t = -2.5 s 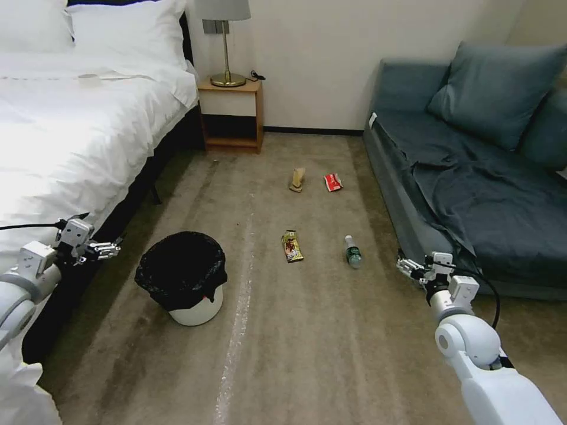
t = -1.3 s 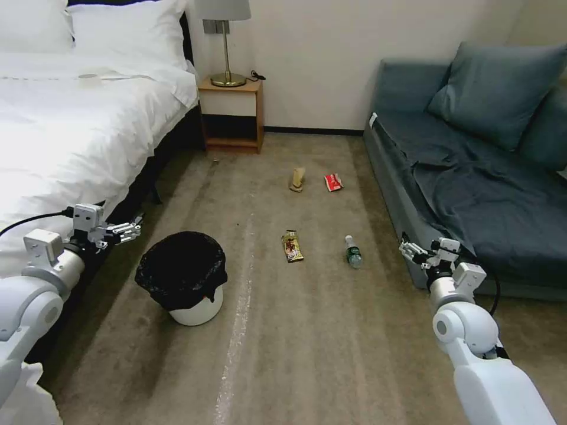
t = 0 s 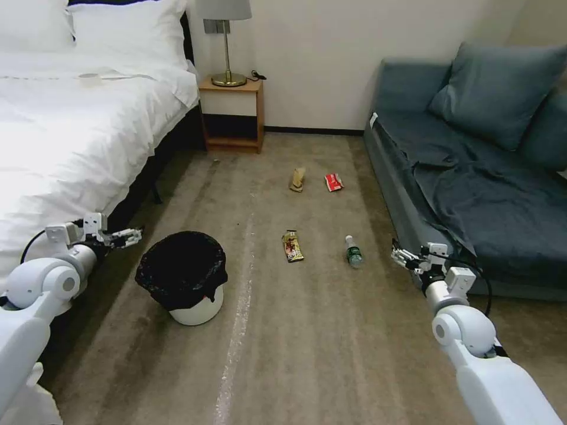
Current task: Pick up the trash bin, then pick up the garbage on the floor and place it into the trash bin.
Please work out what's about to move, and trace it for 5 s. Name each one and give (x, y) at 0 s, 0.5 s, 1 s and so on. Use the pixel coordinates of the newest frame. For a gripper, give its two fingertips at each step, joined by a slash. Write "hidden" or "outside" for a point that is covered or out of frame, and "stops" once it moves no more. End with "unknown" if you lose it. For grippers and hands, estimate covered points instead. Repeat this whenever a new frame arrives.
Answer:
white trash bin with black liner: (183, 277) (183, 277) (183, 277) (183, 277) (183, 277) (183, 277) (182, 275) (177, 265) (173, 256) (168, 248) (161, 247)
robot's left gripper: (109, 231)/(144, 228) (114, 225)/(149, 223) (130, 237)/(163, 233) (136, 243)/(167, 238) (131, 263)/(162, 258) (142, 262)/(168, 258) (144, 262)/(154, 260) (146, 259)/(148, 259) (136, 240)/(138, 240) (134, 224)/(136, 225) (117, 221)/(119, 221)
robot's right gripper: (428, 244)/(393, 240) (423, 248)/(389, 244) (422, 238)/(388, 232) (417, 245)/(384, 239) (408, 245)/(376, 239) (410, 244)/(378, 238) (407, 242)/(376, 235) (410, 243)/(378, 235) (410, 249)/(378, 241) (401, 254)/(369, 250) (404, 253)/(372, 250)

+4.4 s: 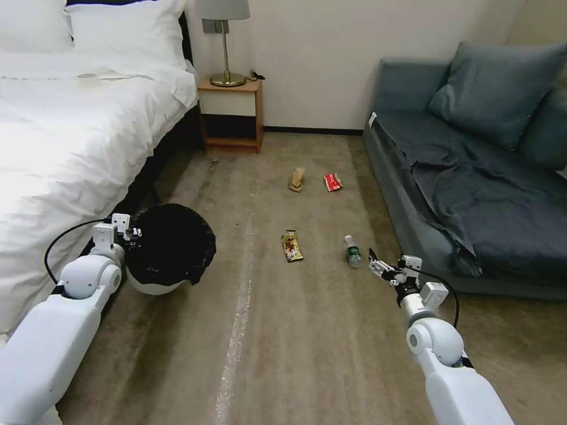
white trash bin with black liner: (169, 248) (162, 247) (156, 246) stops
clear plastic bottle with green label: (353, 252) (353, 252) (353, 252) (353, 253) (353, 257) (355, 264) (357, 272) (360, 284) (363, 296) (369, 313) (374, 332)
yellow snack wrapper: (291, 246) (291, 246) (291, 246) (291, 247) (291, 251) (291, 256) (292, 264) (292, 276) (293, 287) (294, 303) (295, 320)
robot's left gripper: (135, 225)/(137, 225) (118, 221)/(120, 221) stops

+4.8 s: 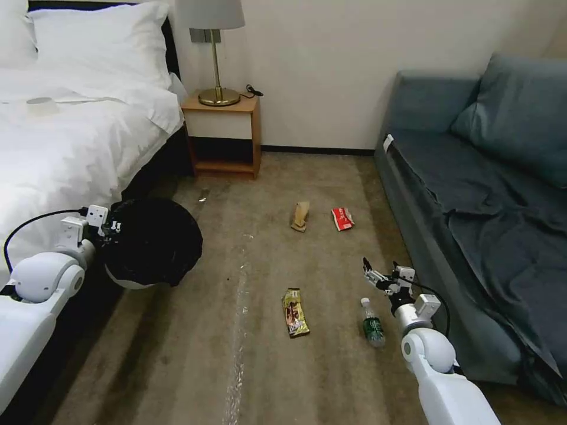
white trash bin with black liner: (152, 243) (153, 244) (155, 245) (158, 250) (167, 263) (167, 269) (167, 275) (168, 279) stops
clear plastic bottle with green label: (372, 324) (377, 343) (382, 359) (382, 359) (383, 359) (386, 361) (390, 362) (392, 363) (391, 362) (387, 359) (386, 359)
yellow snack wrapper: (295, 313) (296, 330) (297, 344) stops
robot's left gripper: (118, 217)/(120, 217) (120, 219)/(121, 220) (121, 219)/(122, 219) (125, 226)/(127, 226) (137, 239)/(138, 239) (138, 245)/(139, 245) (139, 250)/(141, 251) (139, 253)/(141, 254) (141, 253)/(143, 253) (136, 252)/(138, 253) (140, 254)/(142, 255)
robot's right gripper: (394, 263)/(364, 259) (395, 266)/(365, 263) (396, 267)/(365, 264) (402, 286)/(371, 283) (410, 322)/(378, 323) (397, 341)/(367, 342) (404, 349)/(374, 350) (407, 356)/(376, 356) (402, 359)/(373, 355) (392, 357)/(372, 354) (387, 355)/(377, 353)

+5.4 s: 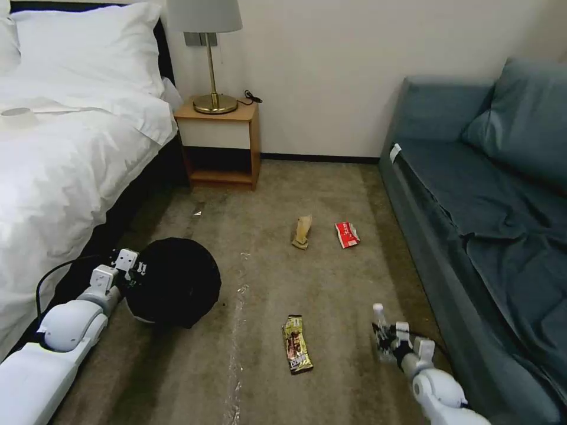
white trash bin with black liner: (173, 282) (189, 274) (206, 273) (221, 274) (218, 275) (214, 276) (211, 276) (211, 276) (210, 276) (207, 277) (203, 279)
clear plastic bottle with green label: (383, 335) (360, 271) (296, 241) (252, 259) (235, 274) (221, 289) (213, 300) (213, 300) (212, 301) (209, 302) (204, 304)
robot's left gripper: (144, 256)/(146, 257) (159, 250)/(161, 250) (176, 249)/(178, 249) (192, 251)/(193, 252) (190, 255)/(191, 255) (189, 253)/(190, 254) (179, 256)/(181, 256) (180, 256)/(182, 256) (182, 257)/(183, 257) (175, 255)/(177, 255) (176, 257)/(177, 258)
robot's right gripper: (382, 330)/(374, 329) (364, 278)/(356, 278) (302, 239)/(295, 239) (246, 253)/(239, 254) (231, 263)/(217, 264) (242, 265)/(214, 267) (308, 300)/(280, 302) (317, 337)/(290, 341) (318, 348)/(291, 353) (316, 351)/(289, 355) (308, 353)/(282, 357)

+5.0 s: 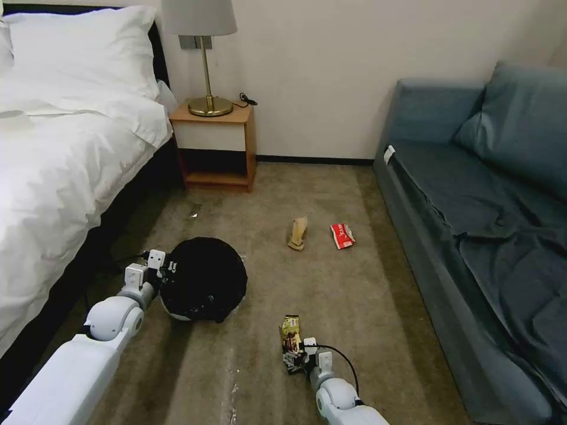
white trash bin with black liner: (203, 279) (204, 279) (204, 278) (205, 278) (205, 279) (206, 280) (206, 281) (213, 280) (222, 277) stops
clear plastic bottle with green label: (204, 304) (204, 304) (206, 303) (207, 303) (207, 303) (207, 304) (208, 305) (215, 304) (225, 301) (229, 297) (229, 299)
yellow snack wrapper: (292, 344) (289, 346) (288, 346) (289, 346) (291, 345) (294, 344) (296, 336) (293, 306) (274, 267) (243, 247) (232, 279)
robot's left gripper: (176, 257)/(177, 258) (176, 256)/(178, 257) (176, 256)/(178, 256) (175, 255)/(177, 255) (175, 256)/(176, 256) (177, 258)/(179, 258) (177, 259)/(178, 260) (184, 259)/(185, 259) (194, 255)/(196, 256) stops
robot's right gripper: (308, 353)/(282, 357) (303, 357)/(277, 362) (298, 360)/(271, 366) (293, 360)/(266, 367) (299, 358)/(275, 365) (299, 356)/(288, 360) (292, 355)/(292, 355) (292, 316)/(291, 316) (268, 270)/(268, 270) (236, 259)/(236, 259) (234, 272)/(221, 275)

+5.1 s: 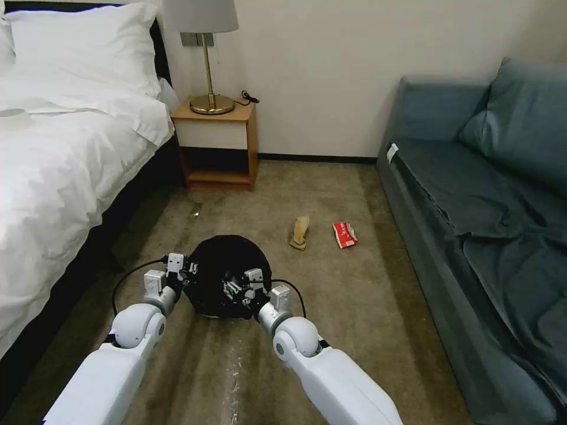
white trash bin with black liner: (227, 276) (223, 279) (220, 280) (221, 283) (216, 283) (209, 281) (201, 281) (198, 281) stops
clear plastic bottle with green label: (229, 299) (224, 303) (219, 304) (220, 305) (216, 306) (209, 305) (199, 304) (197, 304) stops
yellow snack wrapper: (230, 285) (217, 288) (212, 289) (212, 289) (209, 290) (202, 289) (192, 287) (190, 287) stops
robot's left gripper: (197, 257)/(198, 257) (193, 259)/(195, 260) (189, 260)/(190, 261) (192, 265)/(194, 265) (184, 264)/(185, 264) (176, 260)/(177, 260) (168, 259)/(169, 259) stops
robot's right gripper: (236, 272)/(220, 276) (279, 270)/(250, 275) (332, 276)/(304, 278) (358, 289)/(330, 289) (361, 288)/(333, 287) (366, 286)/(338, 285) (369, 287)/(340, 286) (366, 289)/(338, 288) (364, 290)/(336, 290) stops

